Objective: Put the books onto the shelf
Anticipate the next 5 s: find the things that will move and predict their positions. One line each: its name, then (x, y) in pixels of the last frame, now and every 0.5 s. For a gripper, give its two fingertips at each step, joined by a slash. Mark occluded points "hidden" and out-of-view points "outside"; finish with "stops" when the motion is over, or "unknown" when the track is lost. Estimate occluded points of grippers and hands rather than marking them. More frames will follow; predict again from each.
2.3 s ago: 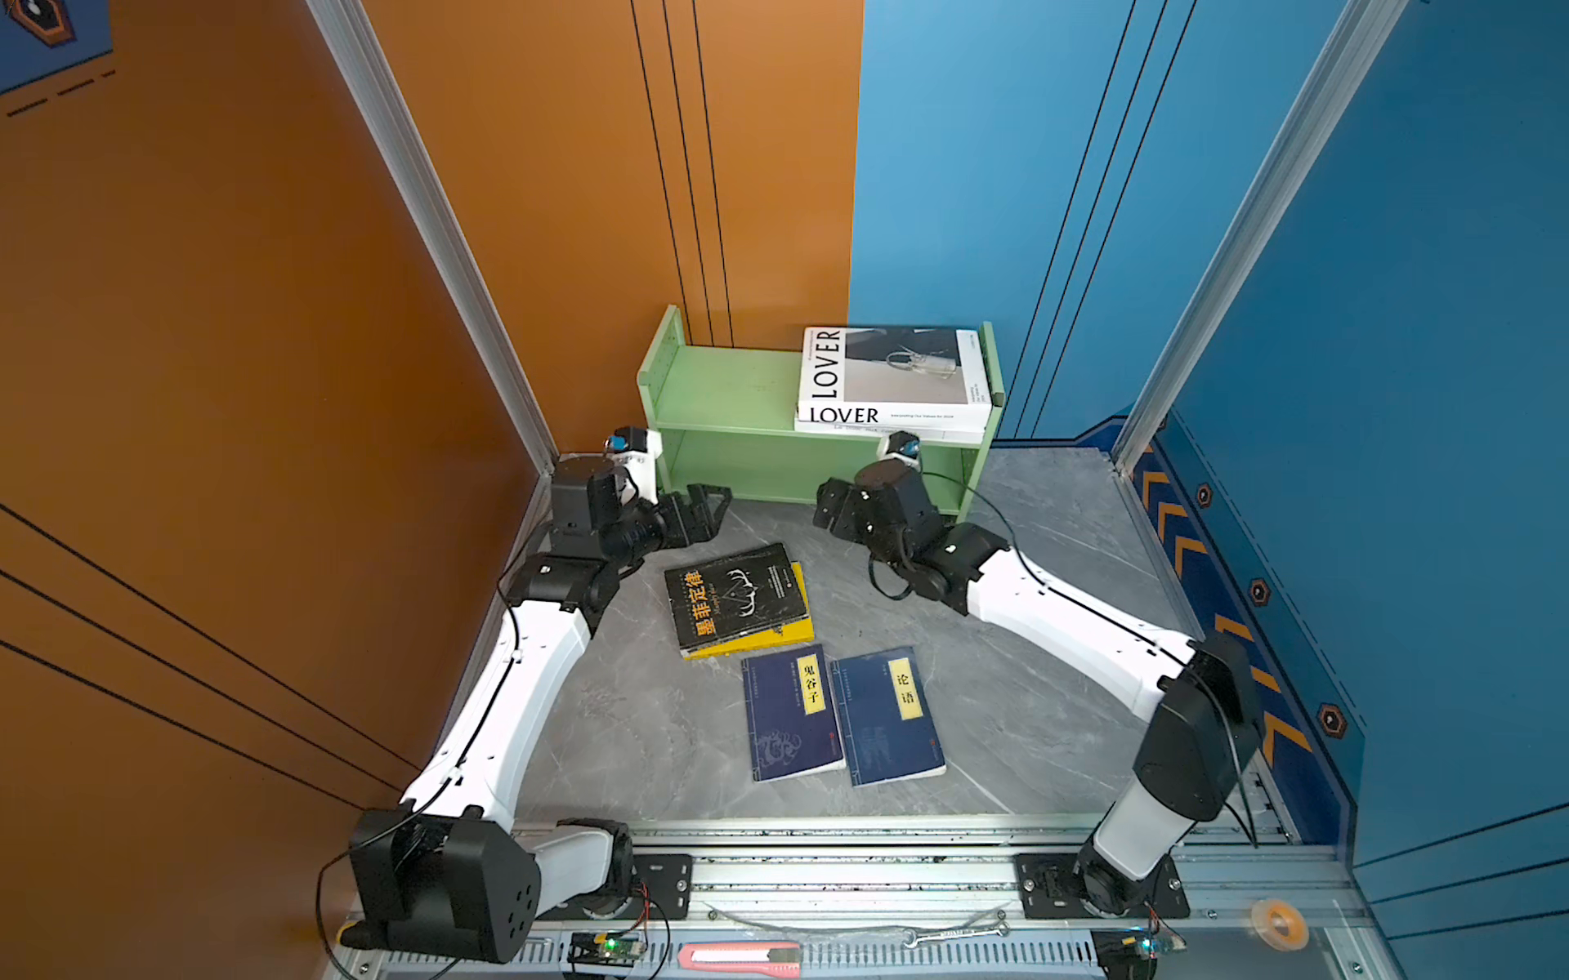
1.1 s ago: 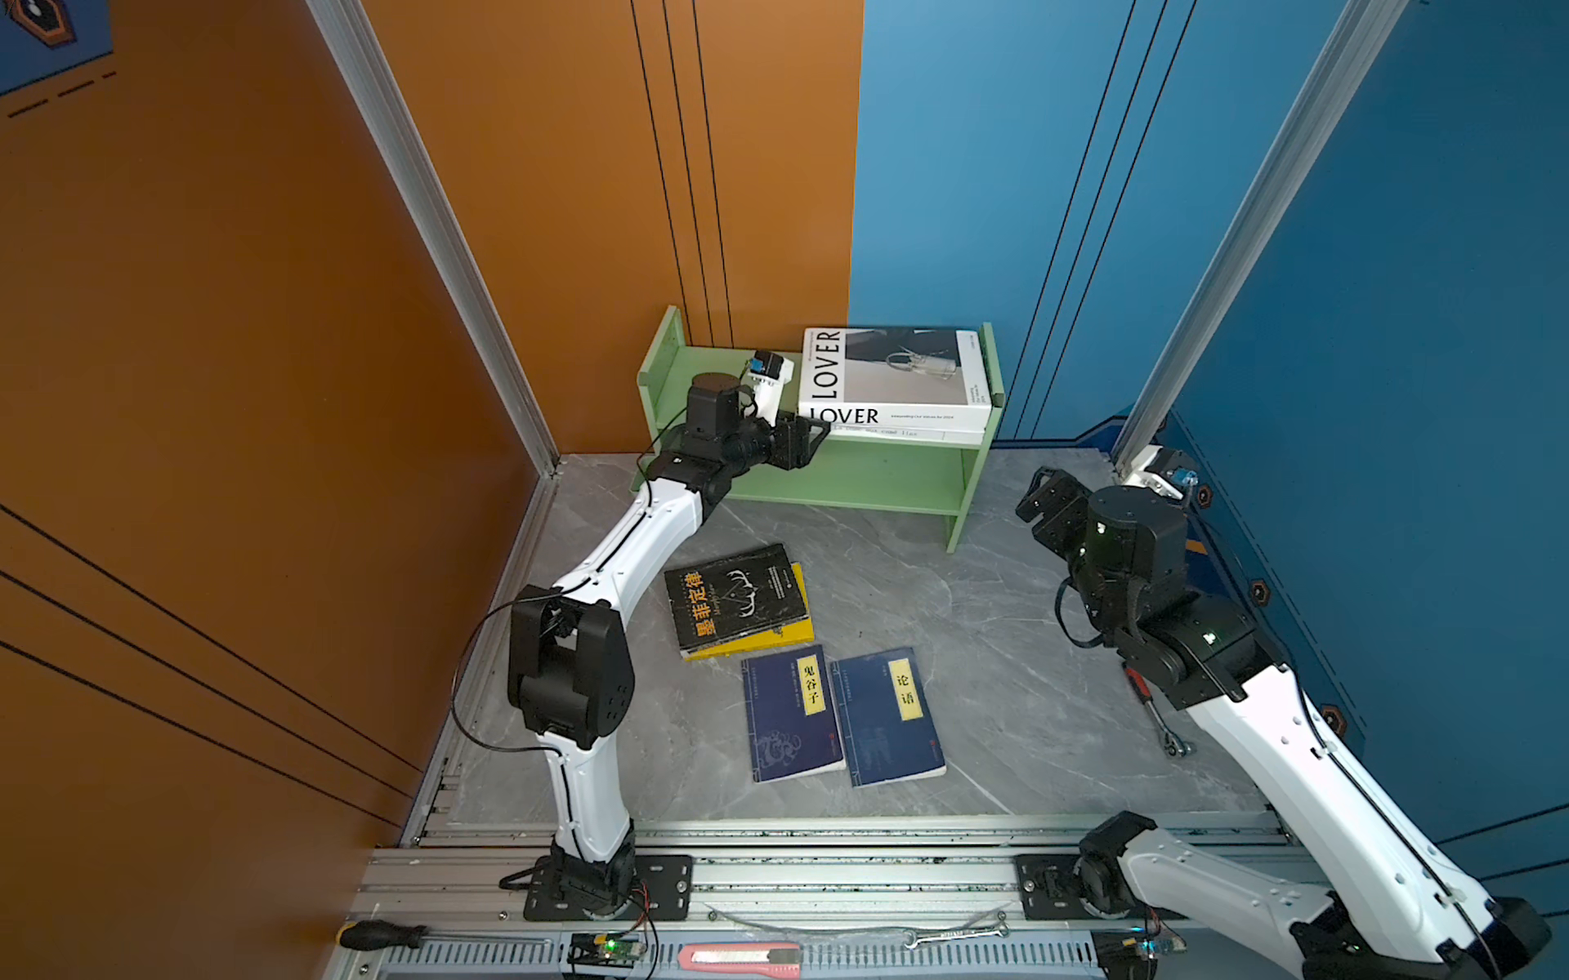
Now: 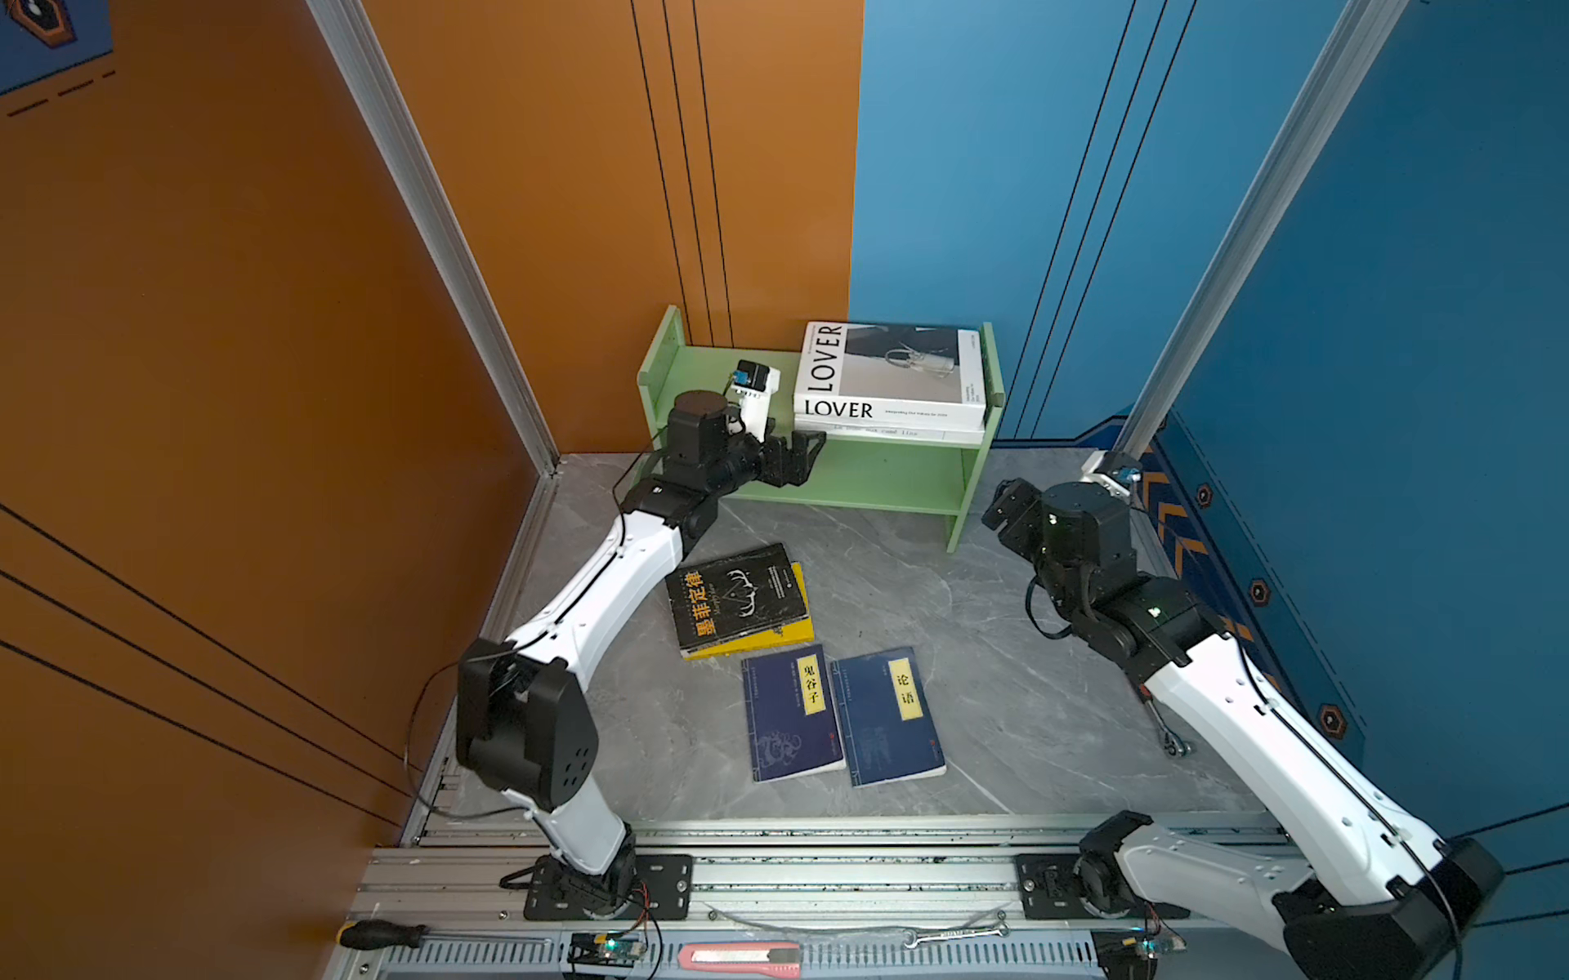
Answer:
black book with antlers: (736, 595) (736, 595) (736, 595) (736, 595) (735, 595) (734, 595) (744, 584) (745, 581) (746, 569) stops
robot's left gripper: (777, 423)/(824, 437) (711, 442)/(762, 447) (649, 534)/(695, 513) (645, 637)/(679, 599) (660, 639)/(687, 598) (679, 624)/(704, 587) (686, 607)/(716, 573) (686, 608)/(720, 577) (697, 572)/(718, 545) (711, 561)/(722, 535) (717, 559)/(722, 543)
robot's right gripper: (1002, 485)/(1058, 522) (924, 488)/(980, 516) (817, 535)/(876, 547) (758, 587)/(814, 585) (764, 602)/(817, 603) (755, 602)/(804, 605) (760, 590)/(810, 594) (759, 590)/(808, 594) (757, 577)/(806, 582) stops

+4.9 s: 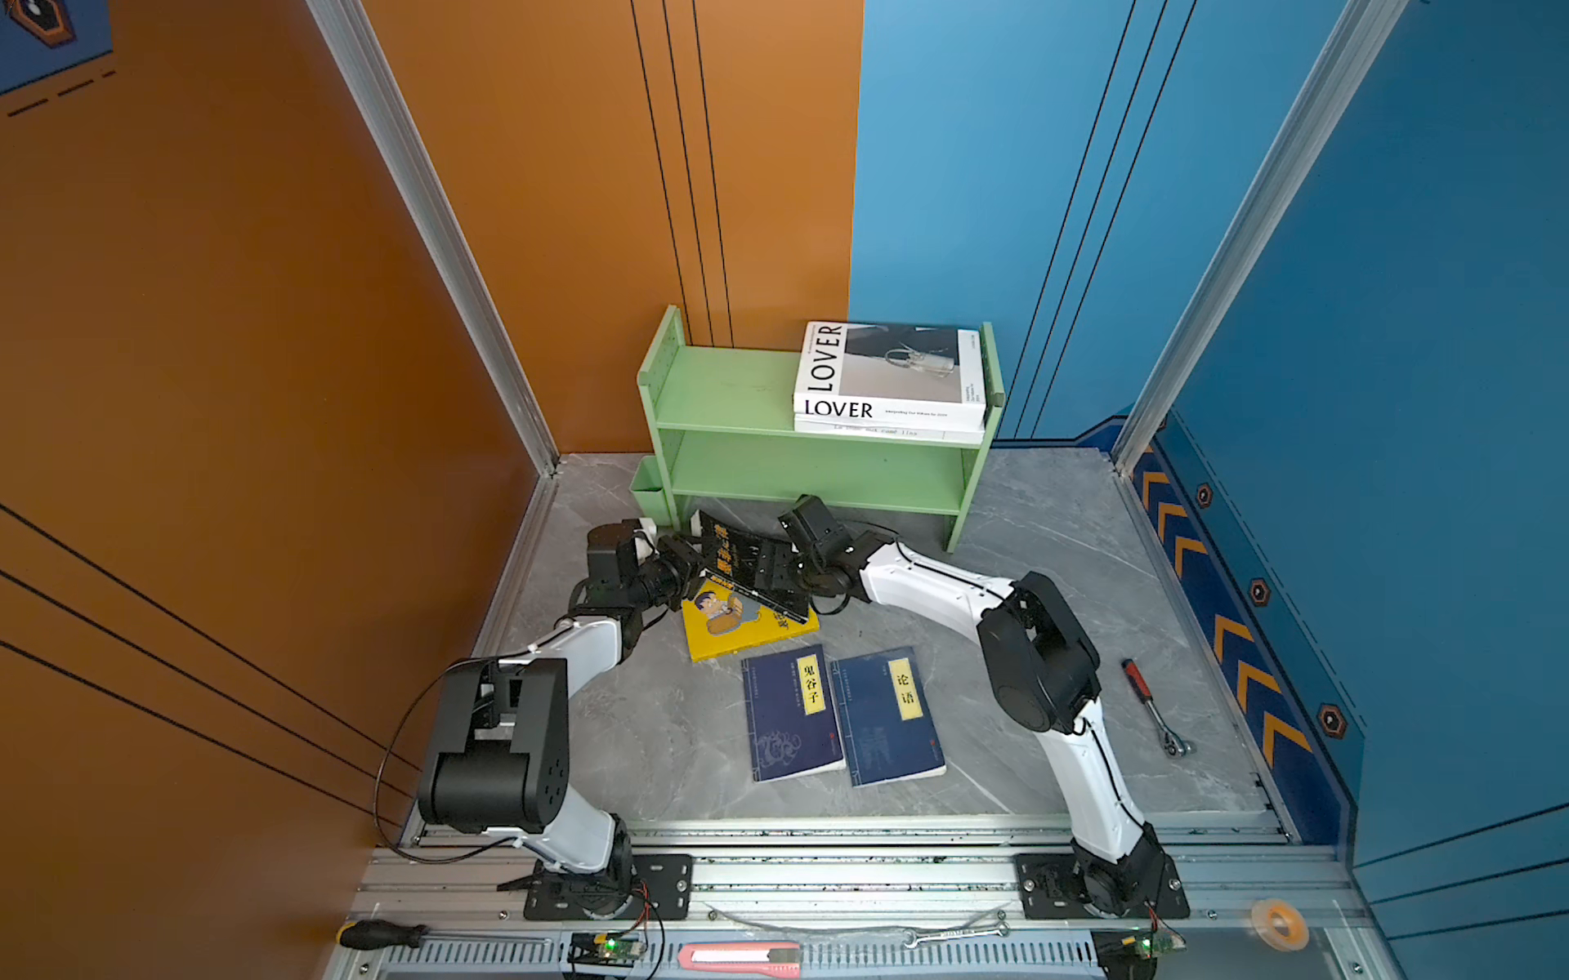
black book with antlers: (750, 563) (760, 576) (754, 578) (739, 566) (730, 568) (725, 576) (734, 546) (750, 473) (768, 411) (806, 385) (823, 384)
robot's left gripper: (716, 560)/(722, 542) (718, 578)/(721, 572) (712, 579)/(716, 573) (689, 566)/(694, 559) (680, 573)/(685, 566) (678, 589)/(683, 582) (676, 564)/(681, 557) (683, 484)/(688, 478) (704, 424)/(707, 417) (743, 401)/(745, 395) (762, 397)/(764, 391)
robot's right gripper: (752, 571)/(800, 578) (753, 572)/(800, 579) (759, 567)/(806, 576) (766, 533)/(815, 546) (762, 534)/(811, 535) (799, 568)/(845, 552) (844, 535)/(895, 528) (887, 462)/(922, 483) (872, 444)/(884, 473) (875, 426)/(874, 455) (909, 426)/(903, 459)

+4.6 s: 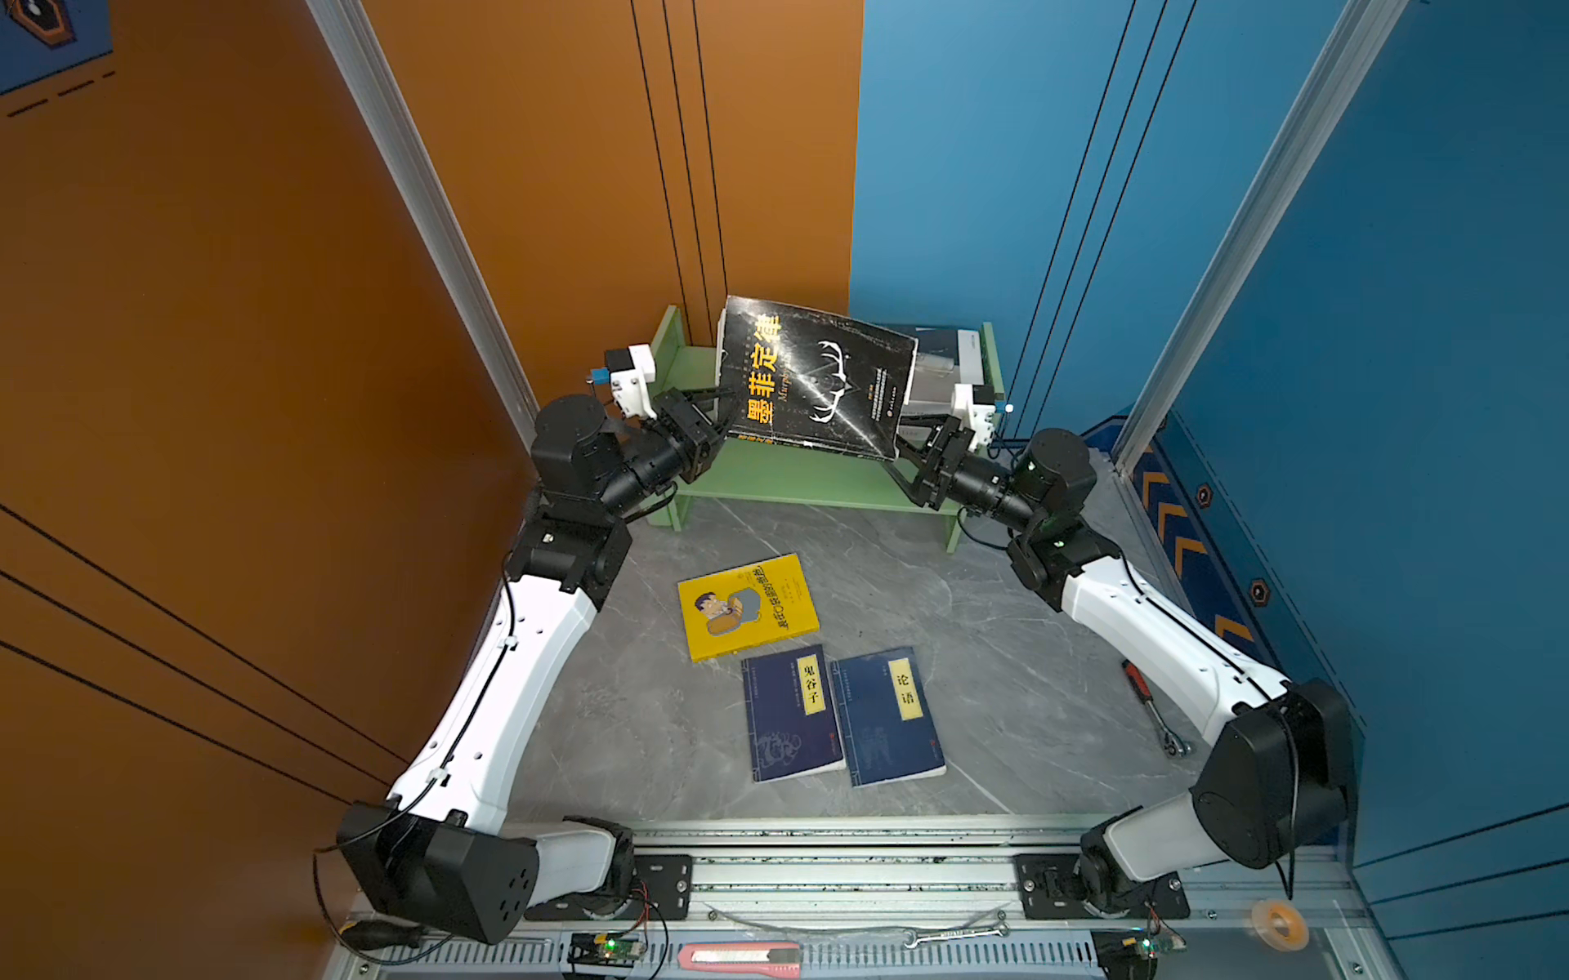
black book with antlers: (814, 380) (825, 385) (833, 387) (856, 391) (870, 382) (894, 375) (918, 368) (936, 359) (934, 343) (932, 327) (927, 328)
robot's left gripper: (746, 397)/(749, 390) (763, 398)/(765, 391) (768, 398)/(770, 392) (787, 400)/(789, 393) (798, 395)/(799, 389) (812, 393)/(814, 384) (807, 402)/(824, 378) (848, 406)/(869, 384) (863, 383)/(872, 373) (874, 369)/(880, 363) (887, 356)/(892, 351)
robot's right gripper: (876, 423)/(874, 451) (915, 424)/(908, 458) (961, 422)/(955, 454) (924, 441)/(921, 463) (916, 435)/(911, 446) (919, 430)/(916, 435) (968, 410)/(965, 417) (970, 387)/(967, 394) (967, 381)/(964, 388) (971, 373)/(968, 383) (984, 360)/(987, 392)

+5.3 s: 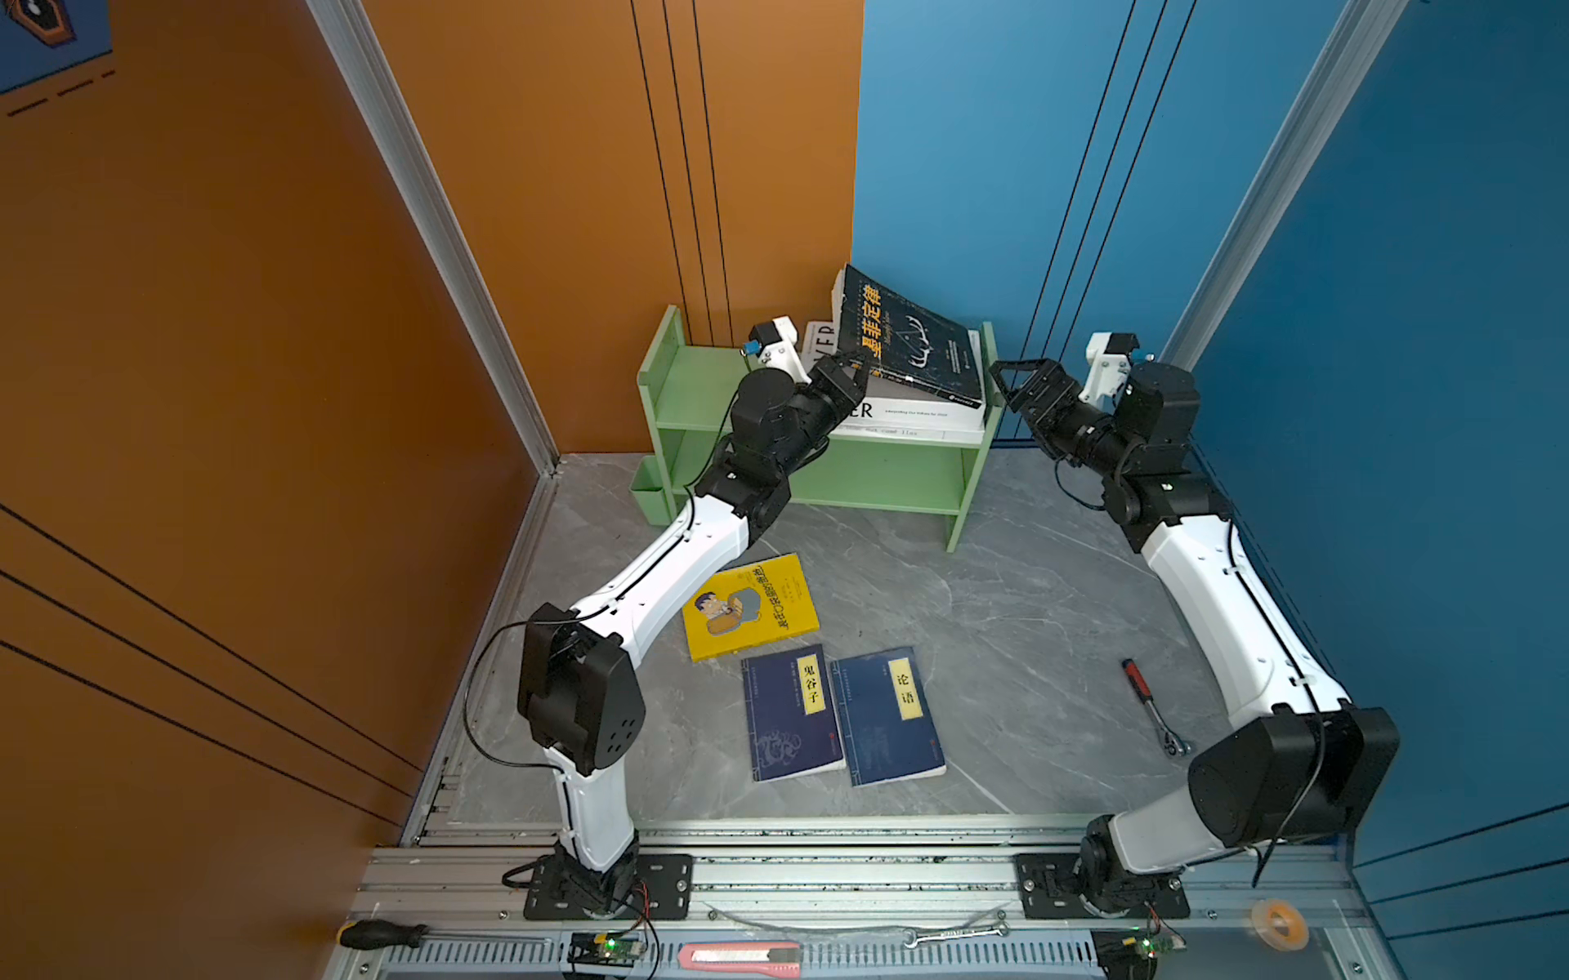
robot's right gripper: (995, 367)/(1022, 403) (1012, 360)/(1051, 393) (996, 361)/(1038, 391) (988, 354)/(1030, 385) (982, 357)/(1024, 388) (970, 364)/(1012, 394) (966, 371)/(1008, 400) stops

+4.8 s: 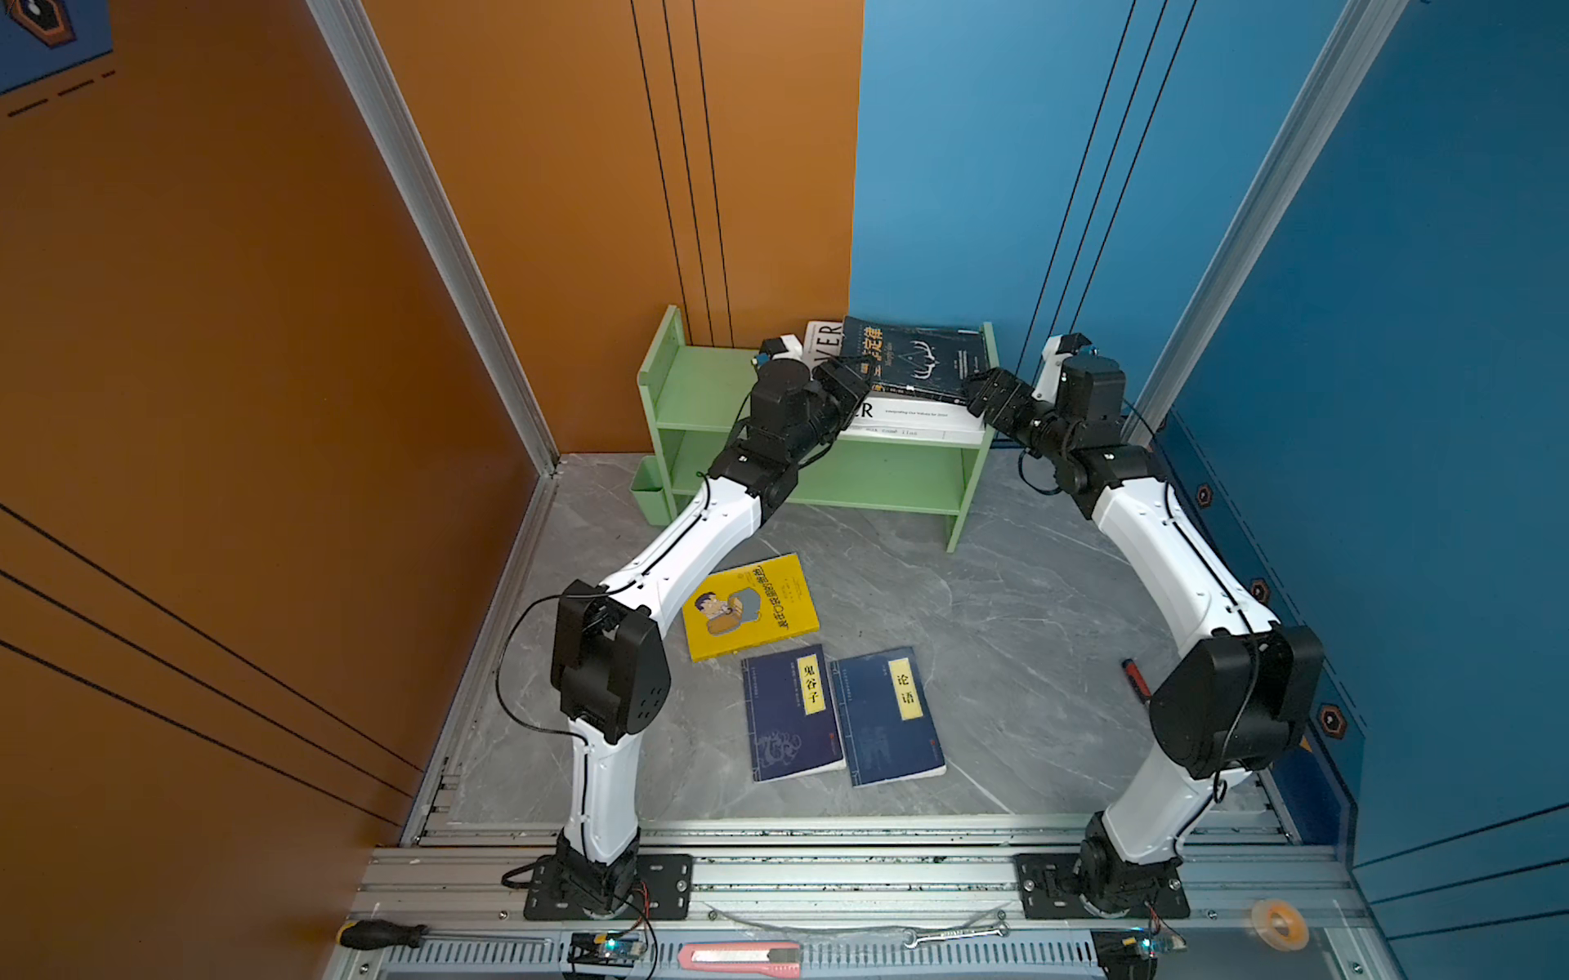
blue book with yellow label: (885, 715) (885, 715) (885, 715) (885, 715) (885, 715) (885, 715) (885, 715) (885, 715) (891, 707) (901, 694) (911, 684)
robot's left gripper: (862, 379)/(875, 358) (817, 365)/(839, 335) (801, 379)/(840, 370) (790, 409)/(832, 404) (778, 524)/(827, 509) (749, 687)/(805, 660) (731, 747)/(782, 711) (732, 744)/(775, 703) (747, 740)/(789, 699) (783, 718)/(820, 679) (829, 697)/(848, 669)
robot's right gripper: (968, 381)/(1011, 409) (970, 380)/(1014, 408) (972, 374)/(1017, 399) (1001, 360)/(1049, 380) (973, 482)/(1021, 502) (917, 589)/(957, 603) (864, 675)/(896, 677) (834, 706)/(855, 700) (830, 703)/(845, 697) (832, 678)/(845, 673) (839, 669)/(851, 664)

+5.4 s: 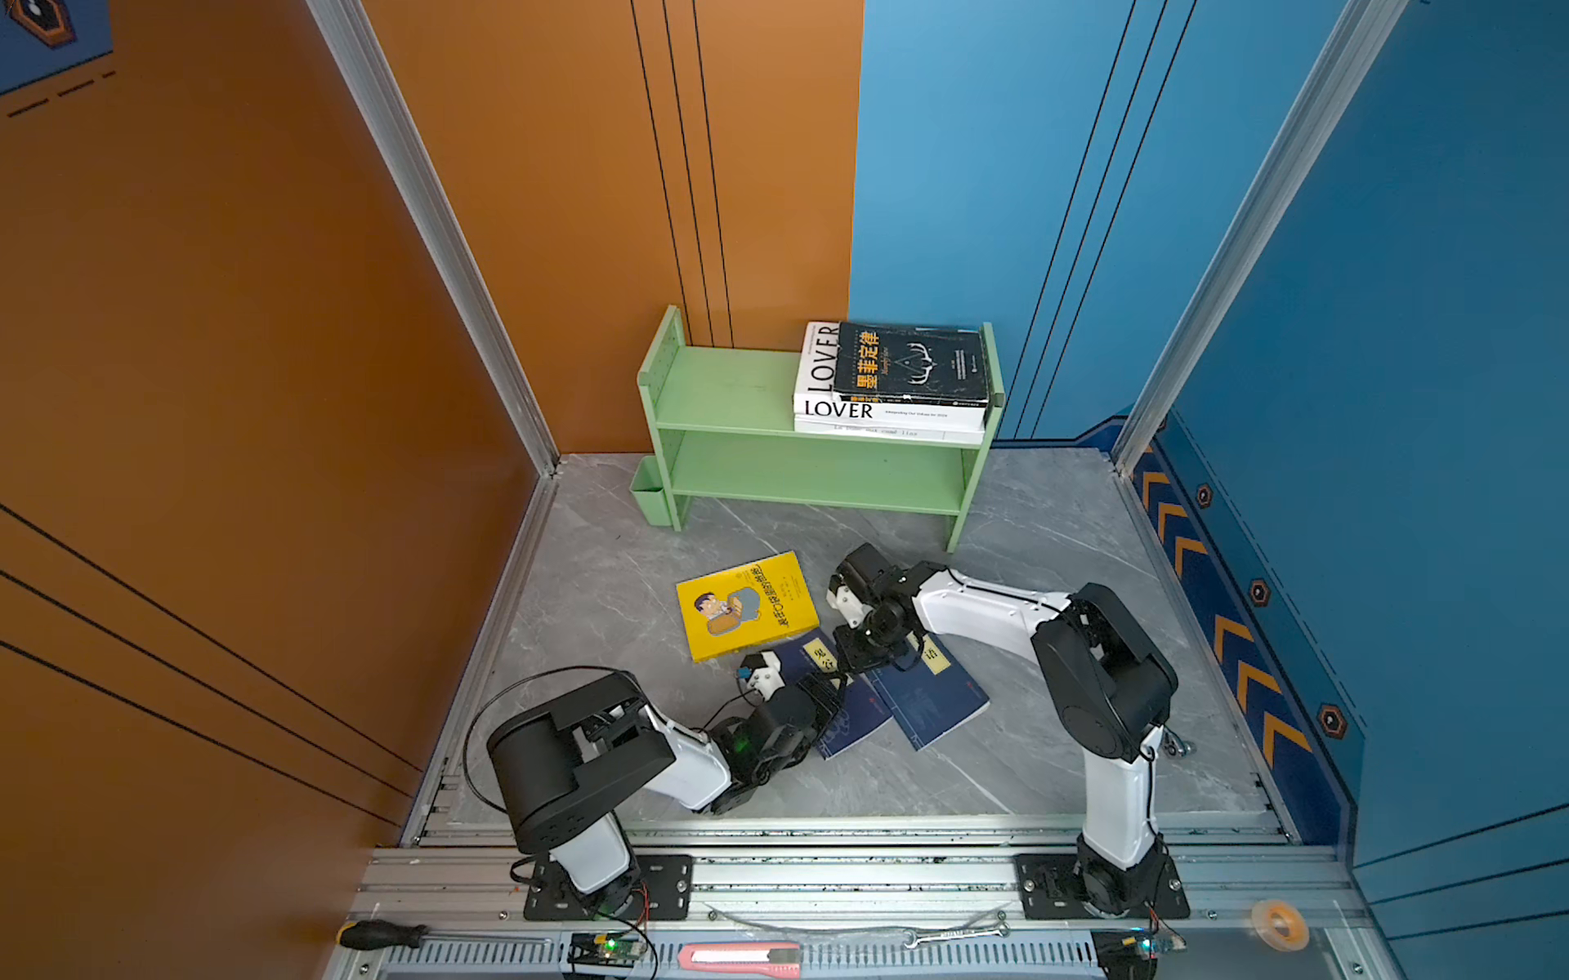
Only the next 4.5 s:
indigo book with yellow label: (819, 693) (820, 693) (821, 693) (821, 670) (816, 625) (787, 514) (863, 363) (862, 302) (865, 276) (836, 267)
robot's left gripper: (830, 699)/(845, 677) (835, 696)/(851, 673) (823, 706)/(848, 678) (829, 704)/(832, 701) (811, 636)/(815, 633) (785, 534)/(789, 533) (859, 393)/(864, 392) (856, 326)/(860, 323) (866, 305)/(869, 302) (847, 299)/(849, 296)
robot's right gripper: (841, 669)/(853, 666) (846, 668)/(859, 665) (848, 671)/(861, 668) (848, 671)/(861, 668) (840, 538)/(884, 529) (943, 420)/(987, 421) (986, 364)/(995, 395) (954, 357)/(946, 383) (901, 369)/(896, 390) (928, 373)/(929, 387)

